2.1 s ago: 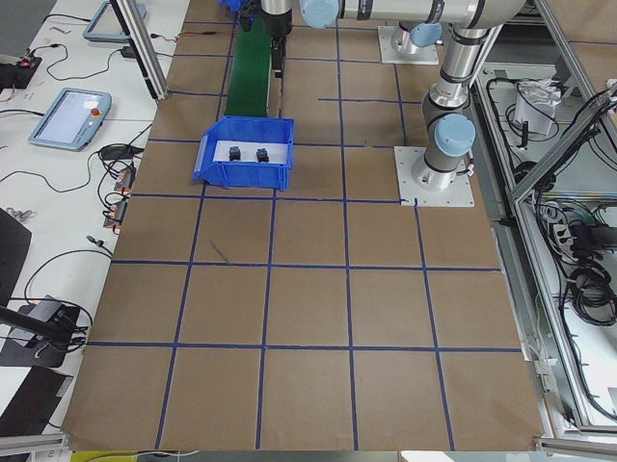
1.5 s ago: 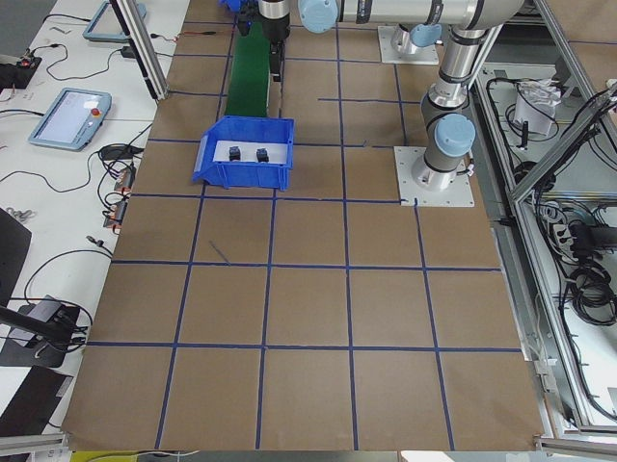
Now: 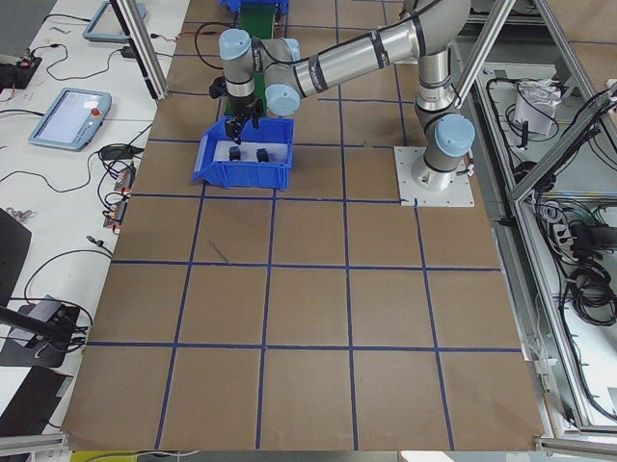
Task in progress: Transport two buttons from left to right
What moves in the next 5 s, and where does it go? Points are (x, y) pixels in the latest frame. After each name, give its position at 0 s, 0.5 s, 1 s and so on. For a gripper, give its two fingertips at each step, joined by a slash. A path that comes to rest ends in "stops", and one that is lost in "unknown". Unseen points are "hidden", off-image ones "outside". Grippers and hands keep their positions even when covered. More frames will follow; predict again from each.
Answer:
yellow push button: (262, 155) (262, 155) (261, 155) (260, 155) (243, 149) (244, 128) (248, 105) (250, 97) (250, 97) (250, 97) hidden
robot's left gripper: (240, 142)/(256, 127) (249, 155)/(266, 141) (254, 163)/(270, 149) (254, 165)/(266, 156) (238, 150)/(247, 143) (228, 113)/(233, 105) (244, 99)/(245, 91) (247, 102)/(246, 95) (245, 104)/(245, 92) (236, 106)/(238, 87) (230, 127)/(244, 108)

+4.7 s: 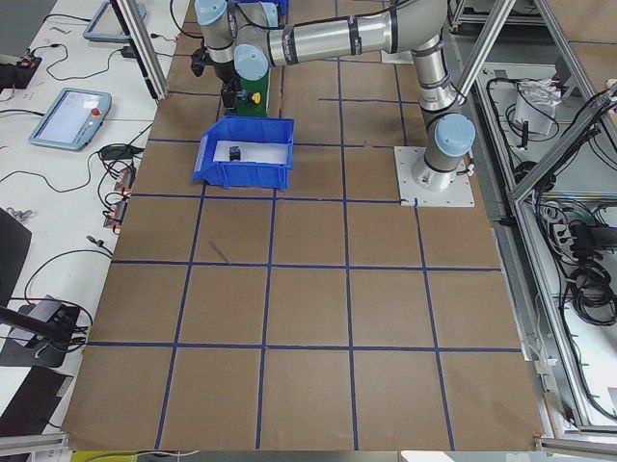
yellow push button: (250, 97) hidden hidden hidden hidden hidden hidden (252, 82) hidden hidden (252, 73)
red push button: (234, 153) (234, 153) (234, 153) (234, 152) (234, 147) (234, 141) (239, 118) (244, 96) (242, 107) stops
robot's left gripper: (234, 113)/(240, 93) (228, 134)/(246, 117) (223, 150)/(246, 139) (224, 159)/(247, 150) (228, 159)/(243, 154) (228, 143)/(237, 137) (231, 120)/(235, 112) (239, 101)/(241, 93) (236, 112)/(237, 105) (241, 117)/(243, 109) (242, 111)/(245, 96)

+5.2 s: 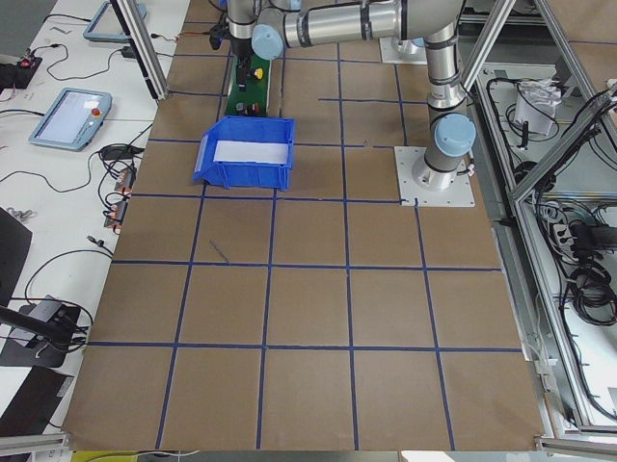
yellow push button: (252, 73) (252, 71) (252, 68) (252, 66) (252, 64) (253, 62) (253, 60) (253, 57) (253, 55) stops
red push button: (248, 108) (248, 105) (248, 103) (248, 101) (248, 99) (249, 96) (249, 94) (250, 91) (250, 88) (250, 86) (251, 83)
robot's left gripper: (242, 95)/(246, 78) (266, 71)/(269, 53) (275, 77)/(279, 59) stops
robot's right gripper: outside outside outside outside outside outside outside outside (250, 10)/outside (242, 28)/(244, 16) (245, 41)/(247, 28)

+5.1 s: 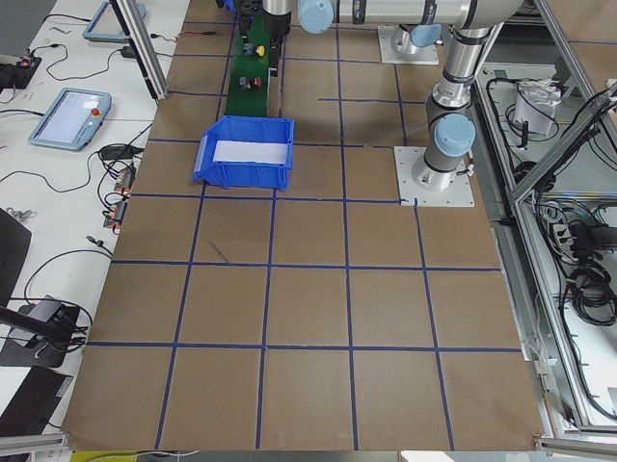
red push button: (251, 83) (251, 80) (251, 78) (251, 76) (252, 73) (252, 71) (252, 69) (252, 67) (252, 65) stops
robot's right gripper: (246, 42)/(249, 29) (249, 47)/(252, 34) (249, 48)/(252, 35) (252, 48)/(254, 37) (253, 42)/(254, 36) (246, 13)/(246, 6) outside outside outside outside outside

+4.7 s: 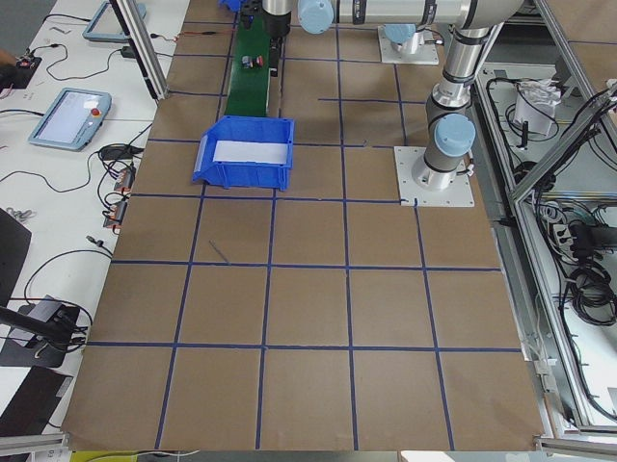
red push button: (253, 62) (253, 60) (253, 58) (254, 56) (254, 54) (254, 52) (254, 50) (254, 48) (254, 46) hidden hidden
robot's right gripper: outside outside outside outside (250, 9)/outside (250, 32)/(249, 19) (247, 41)/(247, 28) (246, 47)/(247, 34) (247, 49)/(249, 37) (250, 46)/(251, 40) (245, 26)/(245, 19)

